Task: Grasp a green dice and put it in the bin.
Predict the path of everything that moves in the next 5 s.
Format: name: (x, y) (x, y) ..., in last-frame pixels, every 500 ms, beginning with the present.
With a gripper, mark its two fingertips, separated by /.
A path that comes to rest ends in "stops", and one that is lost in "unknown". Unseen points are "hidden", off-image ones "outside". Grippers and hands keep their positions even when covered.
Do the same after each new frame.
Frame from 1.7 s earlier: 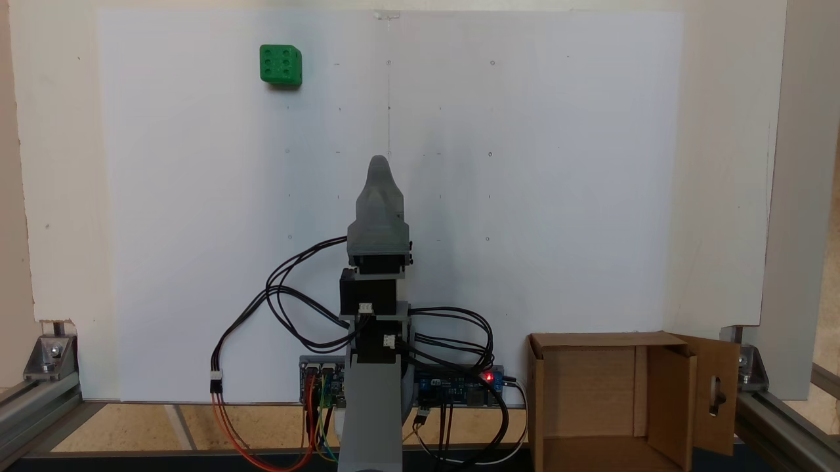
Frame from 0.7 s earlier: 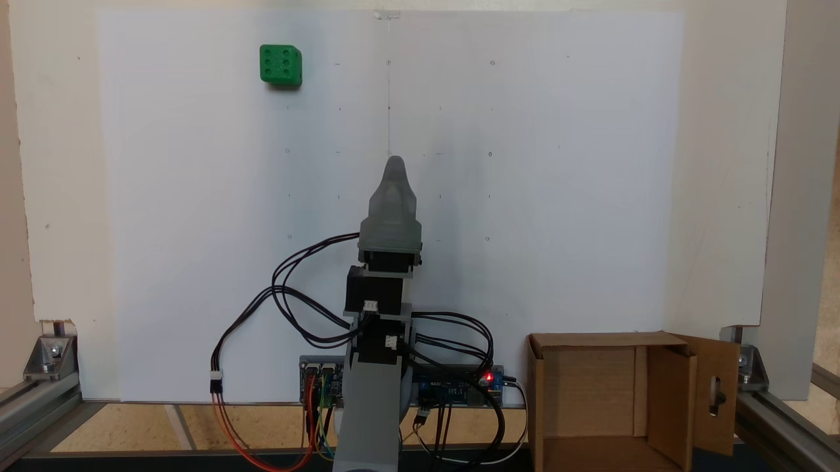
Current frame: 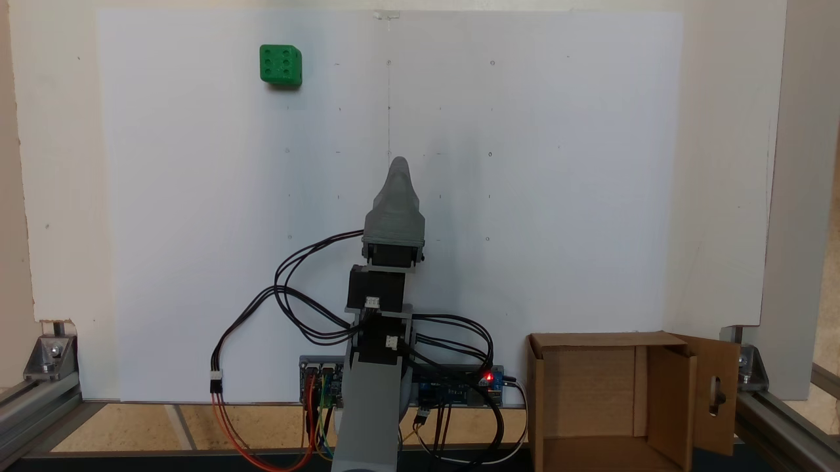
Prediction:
gripper: (397, 182)/(397, 174) (398, 122)/(397, 130) (346, 106)/(350, 145) (303, 153)/(307, 212) (250, 85)/(257, 152) (256, 59)/(259, 125) (266, 40)/(262, 106) (272, 40)/(267, 103) (262, 21)/(258, 85) (260, 12)/(257, 75) (266, 13)/(262, 75)

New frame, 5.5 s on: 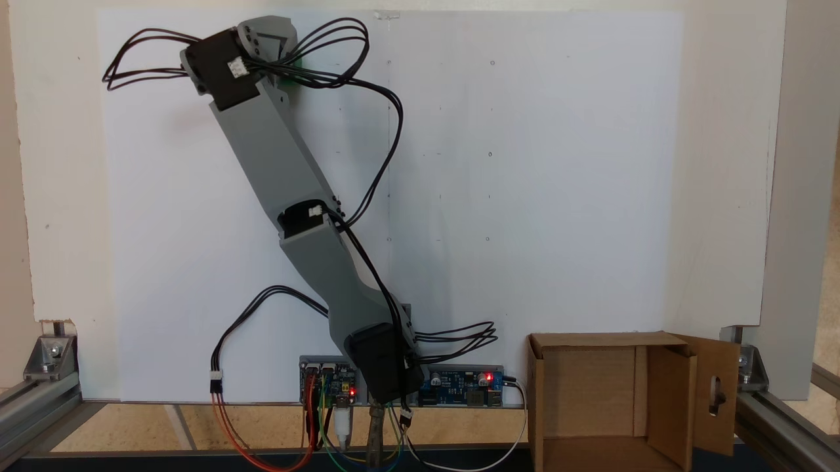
green dice: (281, 66) (281, 66) (281, 66) (281, 68) (281, 72) (259, 78) hidden hidden hidden (659, 297) (623, 356)
gripper: (283, 20)/(276, 78) (290, 30)/(282, 85) (289, 22)/(281, 78) (289, 25)/(282, 77) (286, 47)/(282, 74) (281, 54)/(278, 81) (199, 50)/(203, 84) (285, 29)/(280, 63) (615, 115)/(586, 137) (746, 369)/(705, 367) (673, 439)/(643, 440)

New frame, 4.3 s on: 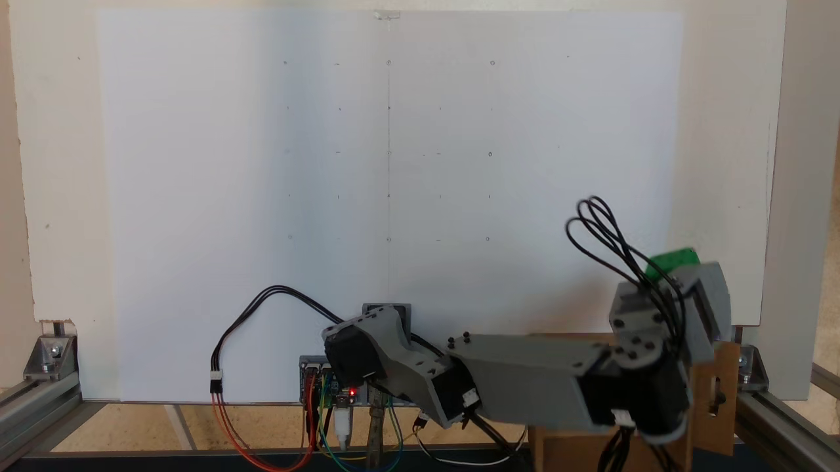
green dice: (673, 273) (638, 332) (602, 392) (582, 403) hidden (579, 403) stops
gripper: (727, 272)/(687, 278) (725, 442)/(688, 439) (615, 401)/(590, 405) (630, 400)/(581, 407) (714, 423)/(638, 417) (574, 163)/(522, 201) (354, 97)/(356, 146) (378, 140)/(376, 174) (398, 142)/(392, 153) (392, 190)/(388, 173) (391, 202)/(388, 180)

